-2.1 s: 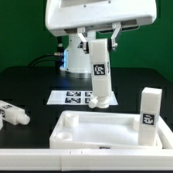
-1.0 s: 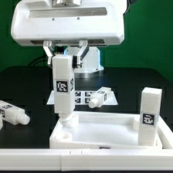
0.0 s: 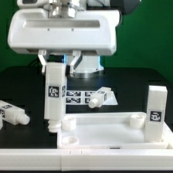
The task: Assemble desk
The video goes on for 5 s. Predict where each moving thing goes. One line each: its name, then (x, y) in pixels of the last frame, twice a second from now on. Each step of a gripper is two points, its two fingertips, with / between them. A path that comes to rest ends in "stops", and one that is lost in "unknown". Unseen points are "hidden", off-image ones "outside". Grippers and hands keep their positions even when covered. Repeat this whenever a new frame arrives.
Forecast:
white desk leg: (55, 95) (69, 94) (72, 98) (74, 105) (69, 111) (69, 115) (68, 115) (69, 115) (71, 115) (73, 116) (73, 117)
gripper: (50, 78)/(65, 78) (62, 73)/(78, 73) (64, 76)/(80, 76) (67, 84)/(83, 84) (63, 90)/(78, 90) (63, 94)/(78, 95) (52, 90)/(87, 90) (57, 96)/(92, 94) (64, 96)/(82, 96) (73, 96)/(81, 99) (79, 97)/(82, 100)

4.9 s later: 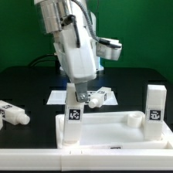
white desk leg: (74, 116) (69, 117) (69, 117) (69, 117) (69, 116) (70, 117) (70, 118) (71, 117) (71, 117) (72, 118) (69, 117)
white desk leg: (155, 115) (155, 115) (155, 115) (155, 115) (156, 116) (156, 117) (157, 118) (157, 118) (158, 118) (157, 118) (155, 119)
gripper: (79, 97)/(81, 100) (64, 97)/(91, 99) (46, 98)/(83, 95) (56, 97)/(74, 96) (65, 94)/(74, 97) (66, 93)/(71, 98) (62, 97)/(90, 101) (50, 100)/(87, 99) (61, 100)/(77, 101) (62, 100)/(69, 103) (58, 99)/(69, 105)

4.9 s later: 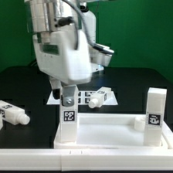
white desk leg: (155, 119) (155, 119) (156, 118) (156, 117) (157, 118) (158, 119) (158, 119) (158, 119) (158, 118) (156, 116) (157, 117)
gripper: (61, 100)/(64, 104) (51, 100)/(79, 104) (52, 102)/(85, 103) (61, 101)/(75, 103) (61, 102)/(61, 106) (63, 100)/(69, 106) (63, 97)/(86, 101) (54, 103)/(89, 104) (61, 103)/(75, 104) (64, 100)/(67, 103) (72, 100)/(69, 104)

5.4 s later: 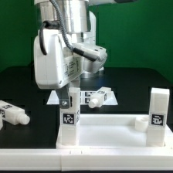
white desk leg: (70, 119) (70, 119) (70, 119) (70, 119) (70, 119) (70, 119) (70, 119) (73, 113) (76, 106) (111, 101) (153, 98)
white desk top: (112, 135) (112, 135) (112, 135) (112, 135) (112, 135) (112, 135) (112, 135) (110, 130) (108, 124) (114, 119) (123, 115)
white desk leg: (158, 120) (158, 120) (158, 120) (158, 120) (158, 120) (158, 120) (158, 120) (159, 113) (160, 105) (152, 92) (140, 77)
gripper: (73, 101)/(68, 106) (88, 76)/(82, 80) (95, 77)/(91, 82) (108, 85)/(106, 92) (104, 97)/(102, 106) (112, 117)/(111, 130) (112, 121)/(112, 128) (113, 119)/(113, 120) (103, 107)/(104, 108) (90, 104)/(92, 104) (86, 105)/(88, 106)

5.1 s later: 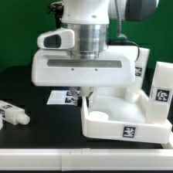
white desk leg: (161, 97) (158, 91) (149, 89) (140, 87) (136, 90) (143, 96) (144, 99) (144, 100) stops
white desk top: (124, 114) (114, 111) (106, 112) (99, 113) (100, 119) (109, 127) (111, 131) (112, 134) stops
white desk leg: (138, 74) (111, 70) (90, 71) (70, 73) (67, 81) (72, 93) (73, 97) (72, 100) (71, 102) stops
gripper: (81, 106)/(84, 106) (73, 109)/(76, 108) (86, 115)/(87, 114) (91, 124)/(91, 122) (90, 128)/(90, 127) (106, 144)/(106, 143) (107, 146)/(107, 144) (108, 148)/(108, 146) (109, 142)/(107, 130) (105, 121)/(106, 110) (98, 83)/(113, 80)

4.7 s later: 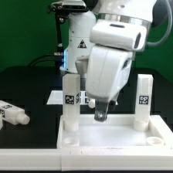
gripper: (102, 118)/(109, 109) (95, 78)/(114, 76) (89, 68)/(116, 69) (81, 52)/(111, 54) (81, 71)/(108, 74) (84, 77)/(107, 81) (84, 91)/(104, 95) (84, 93)/(106, 95) (82, 93)/(103, 96) (87, 95)/(107, 98) (81, 97)/(102, 100)

